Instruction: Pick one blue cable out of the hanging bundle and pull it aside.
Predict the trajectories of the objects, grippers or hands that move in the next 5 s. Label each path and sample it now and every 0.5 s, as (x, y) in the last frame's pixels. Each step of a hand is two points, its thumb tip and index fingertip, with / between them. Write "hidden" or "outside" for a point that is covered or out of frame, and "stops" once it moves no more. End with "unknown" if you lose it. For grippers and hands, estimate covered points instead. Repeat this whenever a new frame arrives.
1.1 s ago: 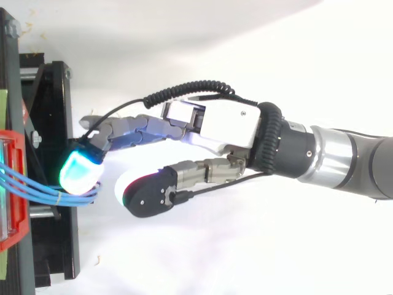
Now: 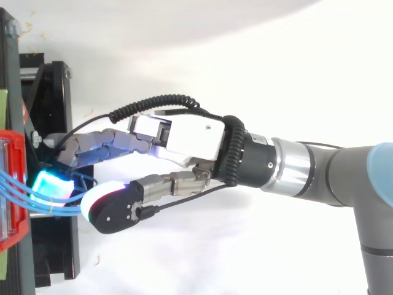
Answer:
blue cable: (49, 195) (50, 196) (54, 200) (59, 204) (62, 204) (67, 201) (80, 195) (71, 186) (68, 175) (65, 164) (73, 155)
blue cable: (49, 205) (49, 206) (51, 209) (54, 212) (56, 215) (57, 214) (59, 210) (66, 197) (61, 188) (55, 179) (57, 180)
blue cable: (48, 210) (48, 210) (50, 213) (52, 216) (53, 218) (54, 219) (55, 218) (55, 223) (49, 222) (43, 221) (45, 222)
robot hand with glowing fingertip sensors: (87, 210)/(48, 200) (85, 218)/(56, 213) (79, 230)/(59, 223) (73, 243)/(60, 233) (66, 251)/(63, 237) (63, 251)/(67, 232) (71, 251)/(75, 225) (87, 259)/(80, 218) (77, 226)/(82, 200) (68, 192)/(84, 182) (68, 192)/(83, 175)

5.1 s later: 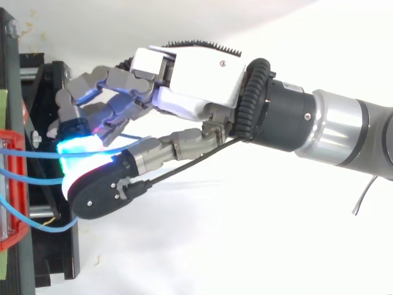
blue cable: (75, 154) (83, 141) (83, 136) (83, 132) (86, 128) (86, 134) (86, 138) (86, 141) stops
blue cable: (58, 180) (44, 218) (48, 212) (52, 206) (50, 207) (52, 204) stops
blue cable: (46, 222) (29, 224) (38, 222) (47, 219) stops
robot hand with glowing fingertip sensors: (69, 194)/(82, 175) (80, 197)/(86, 167) (72, 166)/(86, 151) (63, 135)/(86, 135) (67, 144)/(88, 141) (69, 144)/(91, 143) (85, 150)/(101, 148) (102, 156)/(112, 154) (105, 156)/(116, 154) (110, 155)/(121, 153) (111, 155)/(122, 153)

